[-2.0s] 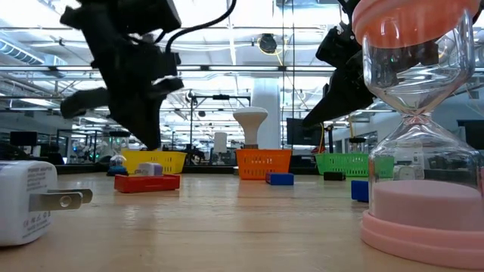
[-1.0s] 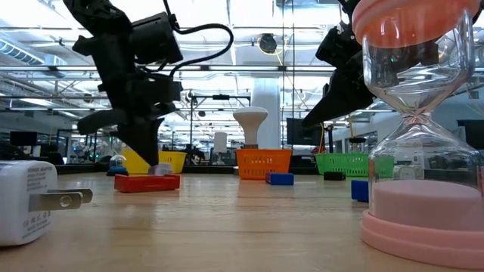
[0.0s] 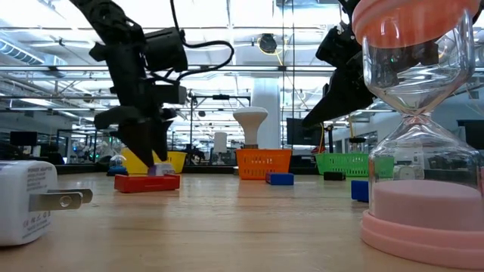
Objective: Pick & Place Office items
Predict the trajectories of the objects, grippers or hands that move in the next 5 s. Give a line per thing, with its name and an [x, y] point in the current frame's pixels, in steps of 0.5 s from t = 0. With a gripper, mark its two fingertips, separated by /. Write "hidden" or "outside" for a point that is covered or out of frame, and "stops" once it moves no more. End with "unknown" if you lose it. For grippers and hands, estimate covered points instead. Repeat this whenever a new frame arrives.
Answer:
purple and white USB charger: [161, 171] [162, 171] [162, 171] [163, 171] [169, 164] [190, 132] [199, 119] [214, 121] [238, 124] [261, 128] [270, 147]
robot's left gripper: [166, 162]/[153, 168] [167, 167]/[157, 171] [169, 166]/[159, 171] [164, 181]/[153, 185] [168, 181]/[160, 181] [201, 135]/[191, 125] [202, 133]/[192, 123] [204, 131]/[193, 120] [197, 137]/[183, 125] [190, 118]/[185, 114] [187, 108]/[184, 105]
robot's right gripper: [303, 121]/[302, 122] [302, 120]/[301, 120] [302, 120]/[301, 121] [302, 120]/[301, 120] [297, 113]/[296, 114] [251, 118]/[251, 112] [211, 119]/[211, 103] [202, 117]/[201, 106] [213, 115]/[213, 106] [263, 109]/[266, 107] [273, 148]/[276, 146]

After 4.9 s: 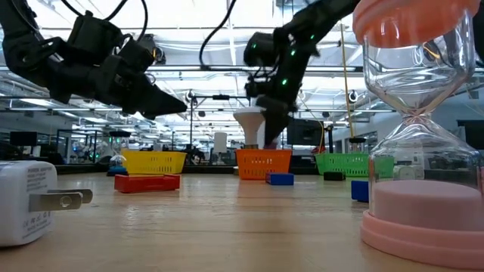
robot's left gripper: [186, 107]/[184, 105] [187, 109]/[185, 107] [187, 109]/[185, 107] [187, 110]/[185, 108] [187, 110]/[185, 107] [188, 111]/[186, 109] [187, 111]/[185, 109] [172, 130]/[170, 129] [145, 131]/[141, 129] [116, 130]/[116, 130] [145, 115]/[143, 103]
robot's right gripper: [270, 143]/[273, 141] [271, 157]/[274, 154] [267, 155]/[271, 151] [268, 144]/[271, 139] [269, 145]/[270, 145] [274, 153]/[274, 153] [267, 129]/[267, 129] [276, 101]/[276, 101] [282, 81]/[282, 81] [278, 73]/[278, 73] [278, 73]/[278, 73]

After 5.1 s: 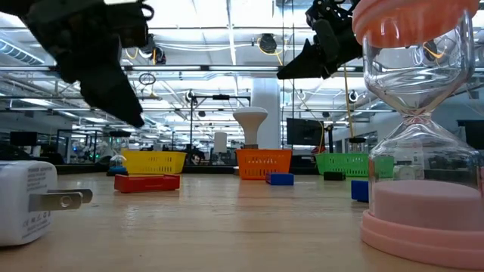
red rectangular block: [147, 183] [147, 183] [142, 182] [135, 163] [147, 105] hidden hidden hidden hidden hidden hidden
robot's left gripper: [143, 126]/[141, 114] [159, 164]/[160, 166] [150, 189]/[149, 195] [149, 163]/[146, 165] [155, 109]/[160, 108] [164, 132]/[172, 132] [168, 151]/[177, 151] [170, 162]/[179, 161] [170, 161]/[182, 159] [173, 129]/[183, 128] [196, 103]/[197, 102]

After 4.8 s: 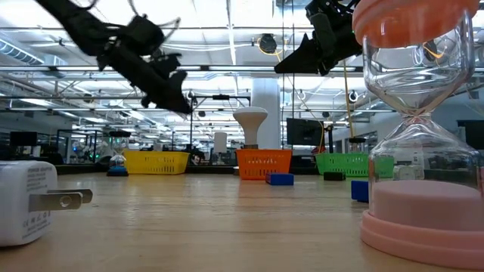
purple and white USB charger: [414, 173] [414, 173] [414, 173] [414, 173] [414, 173] [414, 173] [414, 173] [414, 173] [414, 173] [412, 169] [391, 160]
robot's left gripper: [190, 113]/[194, 112] [199, 101]/[199, 101] [187, 94]/[187, 94] [184, 90]/[183, 89] stops
robot's right gripper: [276, 67]/[276, 67] [276, 66]/[276, 66] [272, 57]/[272, 57] [291, 63]/[291, 63] [321, 85]/[321, 85] [373, 112]/[373, 114] [427, 144]/[434, 137] [417, 148]/[432, 142] [408, 165]/[425, 160] [404, 172]/[415, 170] [380, 158]/[388, 158]

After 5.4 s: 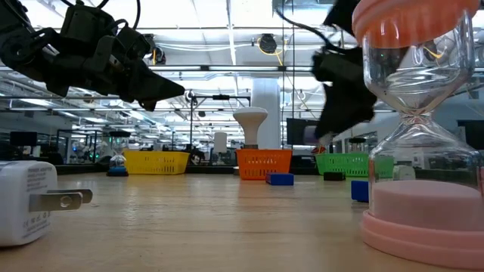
purple and white USB charger: [318, 136] [262, 174] [264, 177] [261, 177] [259, 177] [257, 177] [258, 177] [259, 177] [257, 177] [257, 177] [262, 178]
robot's right gripper: [315, 135]/[319, 139] [263, 178]/[264, 176] [271, 175]/[271, 172] [284, 169]/[286, 166] [277, 172]/[279, 171] [277, 170]/[277, 170] [287, 144]/[287, 144] [276, 132]/[272, 131] [270, 159]/[243, 145] [276, 182]/[248, 167] [270, 180]/[256, 172]

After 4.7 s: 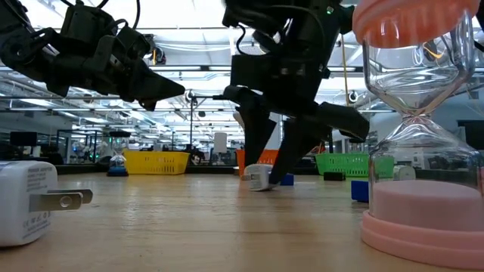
purple and white USB charger: [261, 178] [263, 178] [287, 178] [289, 178] [291, 178] [291, 178] [291, 178] [291, 178] [255, 165] [209, 149] [192, 166]
robot's right gripper: [271, 180]/[251, 169] [257, 166]/[242, 157] [265, 195]/[245, 184] [268, 189]/[256, 183] [272, 149]/[276, 151] [272, 159]/[278, 163] [278, 172]/[284, 174] [280, 181]/[284, 181] [218, 145]/[222, 147] [199, 137]/[204, 138] [183, 158]/[188, 157]

